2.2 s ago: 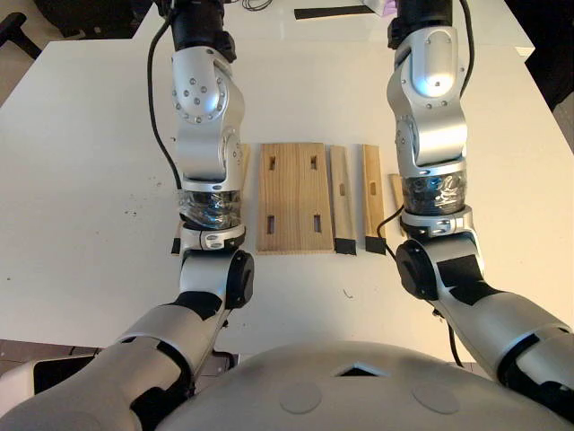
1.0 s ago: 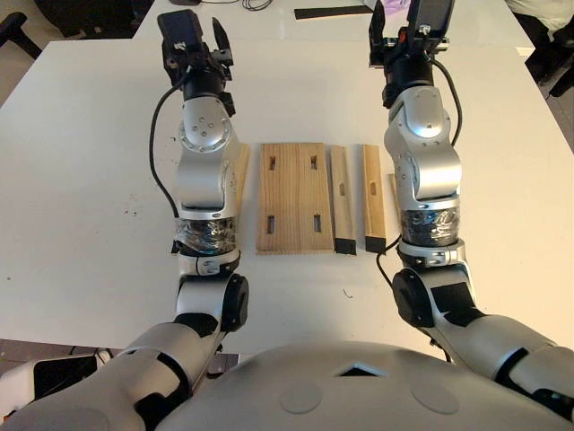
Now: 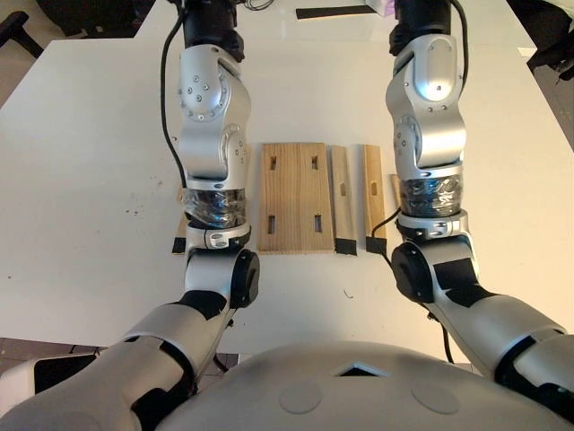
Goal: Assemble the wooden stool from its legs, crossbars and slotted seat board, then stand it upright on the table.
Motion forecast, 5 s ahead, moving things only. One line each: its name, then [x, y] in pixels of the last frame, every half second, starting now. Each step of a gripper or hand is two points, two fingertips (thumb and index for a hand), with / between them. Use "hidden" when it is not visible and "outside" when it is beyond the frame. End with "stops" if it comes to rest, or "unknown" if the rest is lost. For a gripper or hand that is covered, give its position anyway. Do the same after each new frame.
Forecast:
short wooden crossbar: hidden [188, 175] [188, 175] [188, 175] [188, 175] [188, 175] [202, 157] [252, 70] [311, 6] [378, 33] [382, 53]
left gripper: outside [126, 0]/[170, 0] [147, 88]/[181, 88] [169, 175]/[191, 175] [175, 179]/[199, 180] [176, 182]/[194, 183] [191, 166]/[208, 167] [247, 74]/[264, 74] [305, 9]/[322, 13] [348, 50]/[362, 69] [342, 76]/[353, 97]
right gripper: outside [413, 0]/[463, 0] [441, 0]/[488, 1] [469, 0]/[513, 2] [471, 3]/[515, 8] [470, 7]/[514, 12] [465, 8]/[507, 13] [438, 4]/[477, 6] [414, 0]/[446, 0] [407, 7]/[415, 0] [409, 27]/[399, 4]
human hand: outside [553, 26]/[550, 33] [545, 27]/[539, 34] [537, 28]/[529, 34] [550, 27]/[539, 43] [551, 28]/[540, 42] [543, 27]/[532, 38] [540, 23]/[531, 33] [538, 21]/[529, 29] [536, 24]/[527, 31] outside

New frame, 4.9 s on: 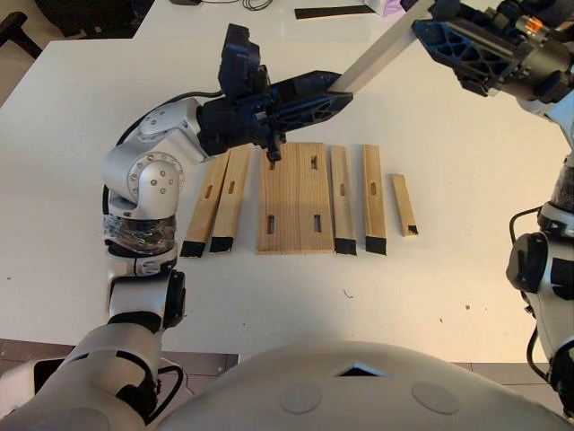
short wooden crossbar: [381, 52] [386, 58] [387, 64] [392, 49] [390, 122] [390, 157] [389, 169] [386, 171] [384, 172] stops
left gripper: [343, 75]/[353, 95] [342, 83]/[353, 104] [342, 89]/[352, 110] [327, 92]/[339, 113] [235, 35]/[257, 37] [198, 28]/[221, 23] [189, 34]/[212, 27] [195, 38]/[218, 32] [203, 43]/[226, 38] [211, 45]/[234, 40] [210, 52]/[232, 47]
right gripper: [412, 24]/[401, 0] [398, 36]/[391, 19] [393, 40]/[387, 27] [394, 28]/[396, 13] [383, 118]/[385, 101] [382, 156]/[383, 140] [382, 168]/[383, 152] [379, 170]/[381, 154] [377, 173]/[378, 157] [371, 171]/[373, 156] [370, 175]/[372, 158]
human hand: outside outside outside [540, 28]/[531, 39] [537, 26]/[528, 34] [538, 28]/[529, 35] [533, 25]/[526, 32] [524, 19]/[518, 24] outside outside outside

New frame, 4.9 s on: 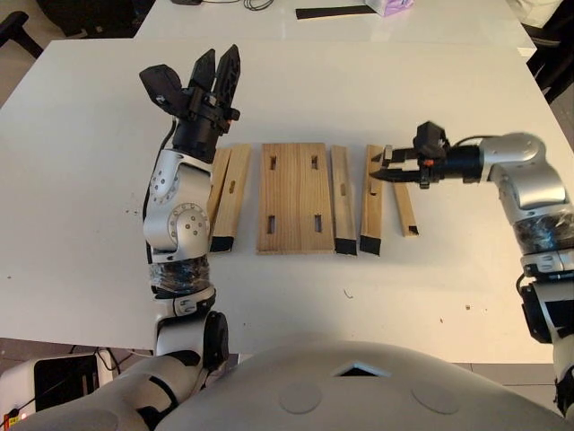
short wooden crossbar: [380, 171] [383, 177] [384, 182] [383, 182] [380, 181] [380, 181] [382, 180] [385, 176] stops
left gripper: [213, 48]/[236, 44] [203, 62]/[224, 57] [203, 63]/[224, 58] [207, 58]/[227, 53] [209, 60]/[229, 56] [206, 68]/[225, 63] [196, 83]/[216, 78] [191, 105]/[210, 99] [189, 110]/[208, 104] stops
right gripper: [369, 174]/[370, 159] [384, 179]/[388, 158] [377, 166]/[384, 142] [339, 119]/[349, 94] [333, 117]/[343, 90] [331, 177]/[338, 151] [348, 220]/[352, 195] [360, 248]/[365, 226] [371, 238]/[382, 221] [381, 217]/[400, 207] [373, 222]/[397, 210]

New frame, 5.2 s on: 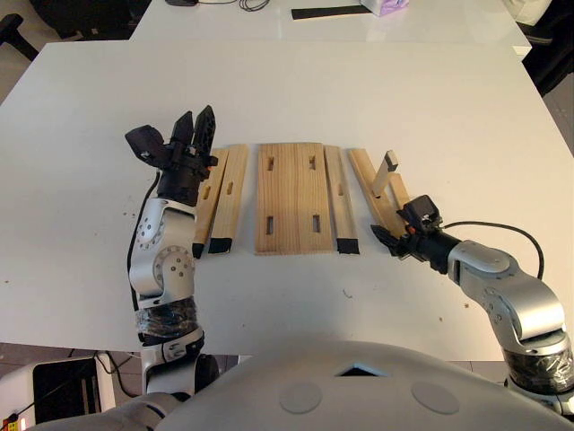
short wooden crossbar: [384, 174] [381, 175] hidden hidden hidden [387, 11] [383, 23] [375, 29] [350, 26] [312, 92] [279, 162]
wooden leg with black tip: [378, 202] [374, 199] [396, 42] [410, 2] [369, 25] [332, 52] [321, 65] [309, 66] [290, 62] [251, 114] [216, 170]
left gripper: [191, 110]/[210, 105] [188, 110]/[207, 103] [196, 45]/[212, 36] [244, 6]/[266, 4] [289, 0]/[307, 0] [314, 2]/[328, 1] [312, 10]/[328, 8] [309, 21]/[325, 21] [296, 22]/[308, 27] [262, 84]/[272, 100] [233, 149]/[240, 174]
right gripper: [370, 224]/[396, 211] [379, 221]/[400, 209] [394, 68]/[413, 64] [415, 8]/[438, 7] [400, 62]/[416, 45] [382, 116]/[391, 86] [376, 129]/[384, 100] [373, 132]/[379, 104] [378, 140]/[383, 112] [412, 129]/[423, 108] [444, 115]/[462, 101]

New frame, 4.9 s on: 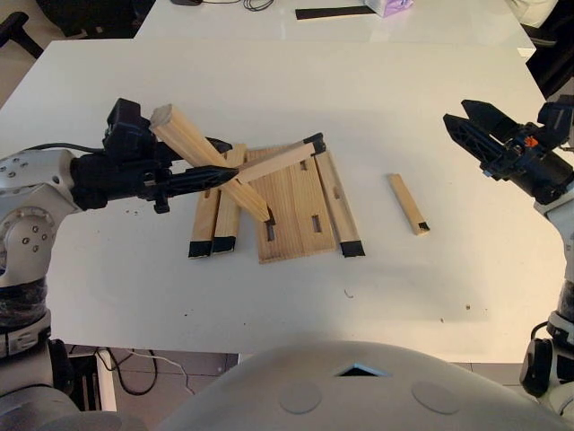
short wooden crossbar: [279, 159] [281, 174] [283, 180] [287, 182] [291, 189] [299, 208] [305, 207] [299, 207] [300, 205] [289, 202] [278, 200]
wooden leg with black tip: [215, 168] [217, 181] [222, 183] [228, 184] [234, 189] [241, 204] [247, 205] [239, 203] [239, 204] [228, 200] [217, 196]
left gripper: [232, 146]/[239, 171] [234, 159]/[240, 184] [239, 163]/[243, 188] [245, 165]/[249, 190] [251, 172]/[256, 197] [262, 191]/[265, 219] [269, 192]/[273, 221] [262, 190]/[264, 220] [263, 190]/[265, 219] [219, 188]/[231, 209] [176, 185]/[196, 199]
right gripper: [444, 116]/[462, 101] [442, 114]/[460, 101] [438, 120]/[455, 109] [432, 121]/[449, 109] [425, 124]/[442, 112] [413, 134]/[430, 124] [401, 138]/[419, 129] [394, 141]/[411, 134] [391, 139]/[407, 132] [394, 140]/[410, 134] [397, 141]/[414, 135]

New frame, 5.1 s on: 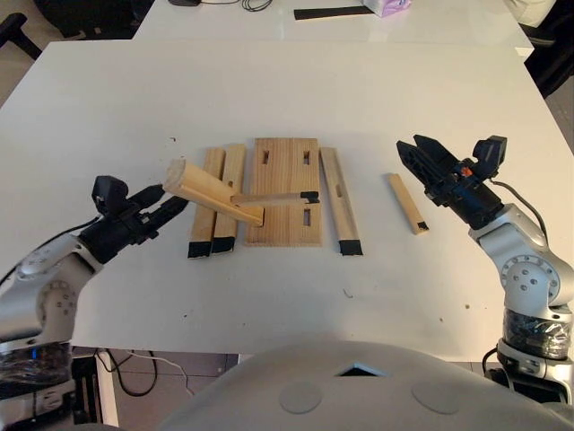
wooden leg with black tip: [206, 203] [206, 203] [200, 208] [188, 193] [162, 138] hidden hidden [319, 22] [337, 39] [340, 31] [339, 16]
left gripper: [167, 185]/[189, 198] [187, 197]/[210, 206] [186, 208]/[212, 214] [176, 202]/[203, 205] [148, 160]/[172, 160] [58, 0]/[94, 0] outside [285, 26]/[316, 75] [289, 54]/[318, 103] [289, 48]/[319, 99] [289, 35]/[320, 86]
right gripper: [397, 141]/[414, 136] [404, 141]/[423, 137] [403, 150]/[421, 148] [407, 147]/[425, 146] [421, 118]/[439, 120] [435, 29]/[472, 22] outside outside outside outside [450, 2]/[453, 0]

